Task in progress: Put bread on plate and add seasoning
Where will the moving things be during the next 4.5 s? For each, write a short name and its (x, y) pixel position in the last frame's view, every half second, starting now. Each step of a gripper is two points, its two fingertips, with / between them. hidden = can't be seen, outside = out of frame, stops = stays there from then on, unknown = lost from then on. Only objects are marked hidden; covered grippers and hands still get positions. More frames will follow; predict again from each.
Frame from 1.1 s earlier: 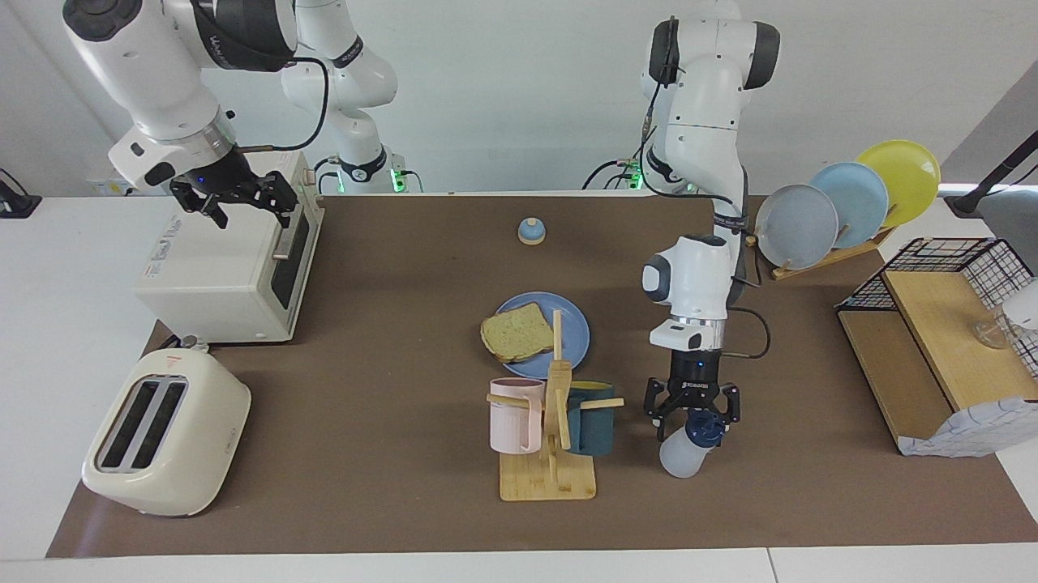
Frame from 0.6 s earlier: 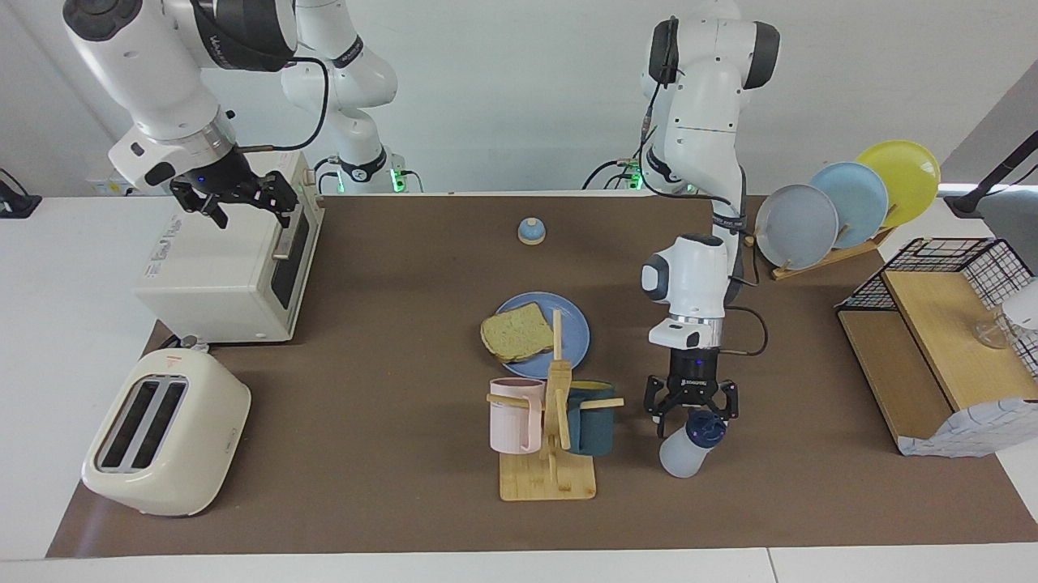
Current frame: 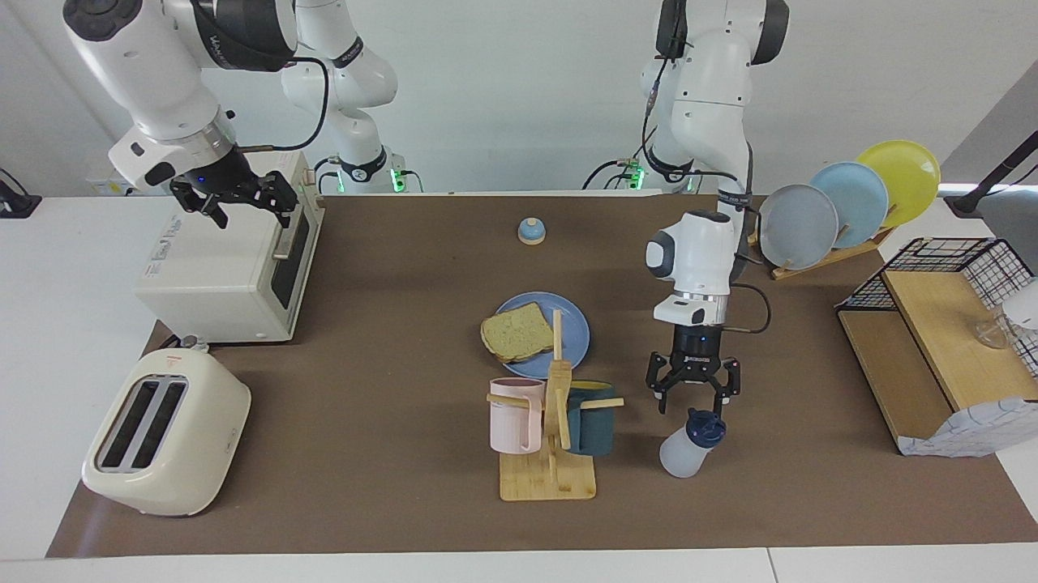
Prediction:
robot's left gripper: (665, 406)/(715, 410) (651, 358)/(700, 369) (638, 319)/(686, 335) (635, 279)/(682, 296) (692, 231)/(745, 246) (742, 208)/(799, 216) (778, 179)/(835, 183) (768, 194)/(825, 199) (787, 192)/(843, 195) (788, 192)/(845, 194)

